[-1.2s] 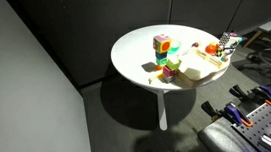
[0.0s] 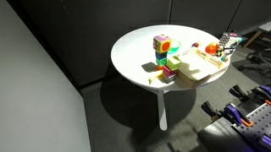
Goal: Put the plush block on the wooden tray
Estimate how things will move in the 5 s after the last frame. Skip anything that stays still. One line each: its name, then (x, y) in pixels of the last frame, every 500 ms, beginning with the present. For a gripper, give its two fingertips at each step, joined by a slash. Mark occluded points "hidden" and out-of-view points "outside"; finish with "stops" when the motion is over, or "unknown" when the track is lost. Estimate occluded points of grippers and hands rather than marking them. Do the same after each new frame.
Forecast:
gripper: outside outside outside outside (210, 4)/(198, 8) (194, 14)/(182, 18) (181, 25)/(170, 29) (173, 29)/(161, 33) (172, 33)/(159, 37) (171, 36)/(159, 40) (172, 36)/(159, 40)

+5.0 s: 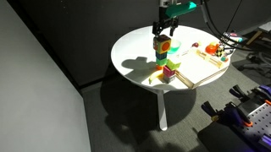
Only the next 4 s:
multicolored plush block: (162, 44) (163, 44) (163, 44) (163, 42) (163, 38) (171, 33) (184, 34) (190, 42) (190, 60)
gripper: (172, 36)/(159, 40) (172, 36)/(160, 40) (171, 37)/(159, 41) (168, 38)/(160, 41) (167, 33)/(163, 34) (174, 27)/(171, 28) (188, 28)/(185, 29) (194, 33)/(190, 35) (194, 30)/(185, 35)

